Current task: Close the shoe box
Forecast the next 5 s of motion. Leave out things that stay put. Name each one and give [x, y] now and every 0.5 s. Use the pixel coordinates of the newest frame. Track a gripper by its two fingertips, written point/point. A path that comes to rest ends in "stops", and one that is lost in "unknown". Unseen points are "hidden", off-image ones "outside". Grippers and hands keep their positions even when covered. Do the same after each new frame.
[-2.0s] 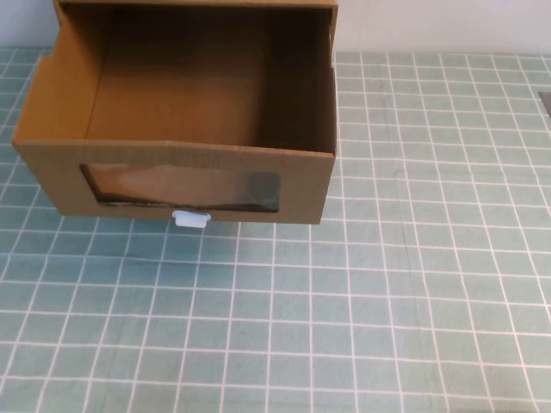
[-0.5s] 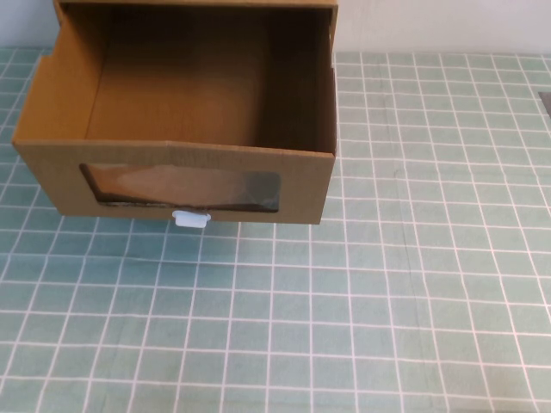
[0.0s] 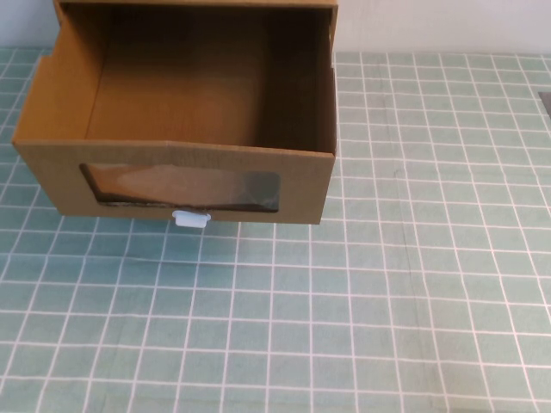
brown cardboard shoe box drawer: [178, 119] [178, 119] [178, 119] [178, 119] [178, 119] [178, 119] [178, 119] [178, 119] [179, 118] [184, 107] [189, 79]
black robot gripper: outside outside outside outside outside outside [325, 225]/[334, 206] [257, 247]/[265, 232] [170, 267]/[177, 257] [191, 222]/[200, 214] [200, 167]/[209, 160]

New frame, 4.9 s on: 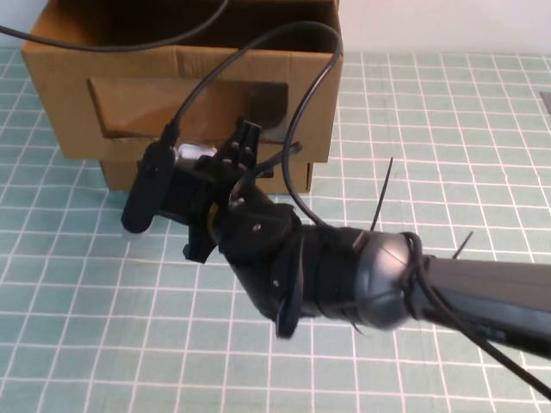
brown cardboard shoe box drawer: [188, 83] [194, 63] [201, 67] [179, 66] [180, 71] [194, 66] [201, 59] stops
black robot gripper: [198, 176]/[207, 169] [209, 133]/[218, 127] [212, 133]/[220, 127] [158, 127]/[166, 119] [173, 137]/[181, 129] [187, 133]/[195, 124] [211, 129]/[220, 119] outside outside outside outside

